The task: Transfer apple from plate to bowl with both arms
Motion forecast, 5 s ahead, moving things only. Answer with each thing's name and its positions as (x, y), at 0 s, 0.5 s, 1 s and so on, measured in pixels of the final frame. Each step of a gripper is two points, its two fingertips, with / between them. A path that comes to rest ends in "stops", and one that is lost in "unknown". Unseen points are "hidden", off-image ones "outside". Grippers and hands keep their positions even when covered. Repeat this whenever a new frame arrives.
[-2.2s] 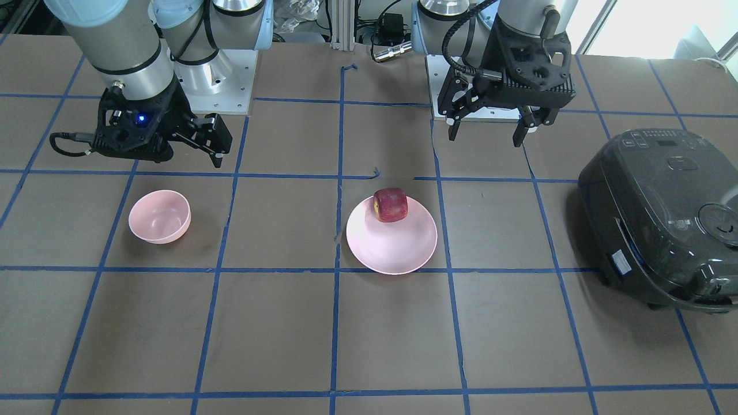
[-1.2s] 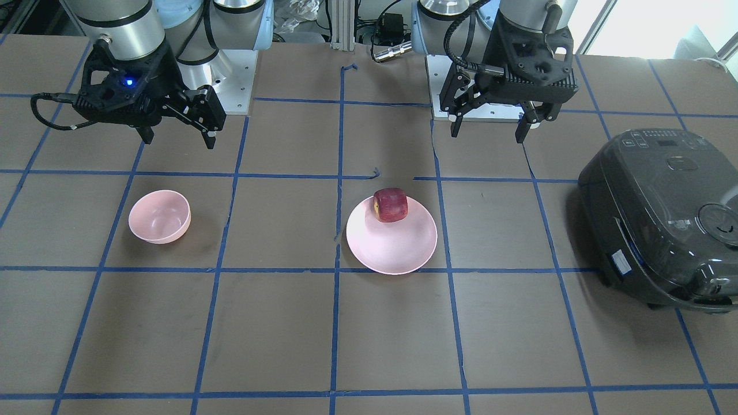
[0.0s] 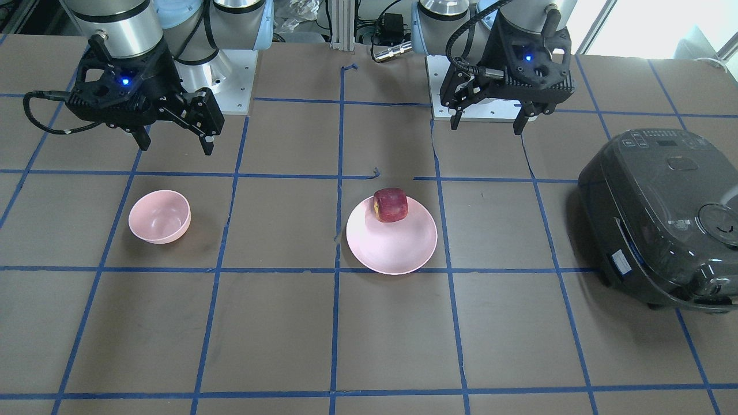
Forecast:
small pink bowl: (159, 217) (159, 217) (159, 217) (159, 217) (159, 217) (159, 217) (159, 217) (159, 217) (160, 217) (162, 217) (178, 216)
robot's left gripper: (510, 131)/(453, 128) (511, 128)/(455, 125) (514, 127)/(458, 124) (507, 136)/(453, 138) (460, 167)/(414, 176) (420, 196)/(382, 203) (407, 200)/(371, 205) (402, 203)/(374, 206) (401, 210)/(371, 213) (398, 211)/(367, 216) (397, 210)/(366, 218)
robot's right gripper: (207, 151)/(150, 147) (205, 156)/(147, 151) (204, 159)/(146, 155) (203, 161)/(145, 157) (204, 161)/(146, 157) (200, 177)/(144, 175) (133, 213)/(79, 216) (134, 218)/(88, 222) (154, 214)/(113, 217) (163, 217)/(130, 220) (158, 219)/(153, 219)

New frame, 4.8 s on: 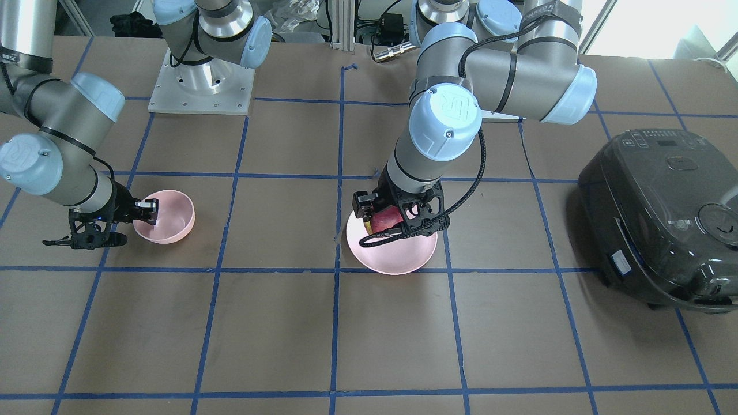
red apple: (385, 218) (383, 218) (381, 218) (379, 218) (355, 211) (324, 212) (290, 217) (286, 220) stops
small pink bowl: (164, 217) (204, 214) (244, 211) (285, 208) (284, 216) stops
robot's left gripper: (397, 210)/(366, 217) (396, 210)/(366, 218) (395, 209)/(365, 218) (390, 206)/(361, 216) (366, 196)/(339, 209) (326, 196)/(302, 212) (294, 205)/(270, 221) (297, 203)/(266, 224) (313, 205)/(276, 224) (341, 148)/(292, 156) (403, 127)/(348, 120)
robot's right gripper: (157, 219)/(141, 220) (184, 218)/(182, 218) (250, 209)/(248, 210) (265, 209)/(263, 210) (263, 224)/(242, 226) (192, 230)/(147, 227) (142, 204)/(91, 199) (121, 190)/(66, 183) (112, 177)/(54, 168) (143, 163)/(82, 157) (169, 157)/(107, 154)

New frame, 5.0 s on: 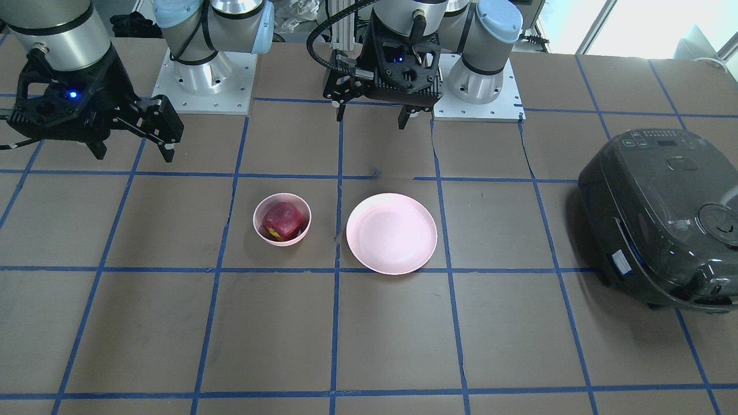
robot's left gripper: (398, 126)/(342, 120) (484, 143)/(426, 132) (512, 146)/(452, 137) stops

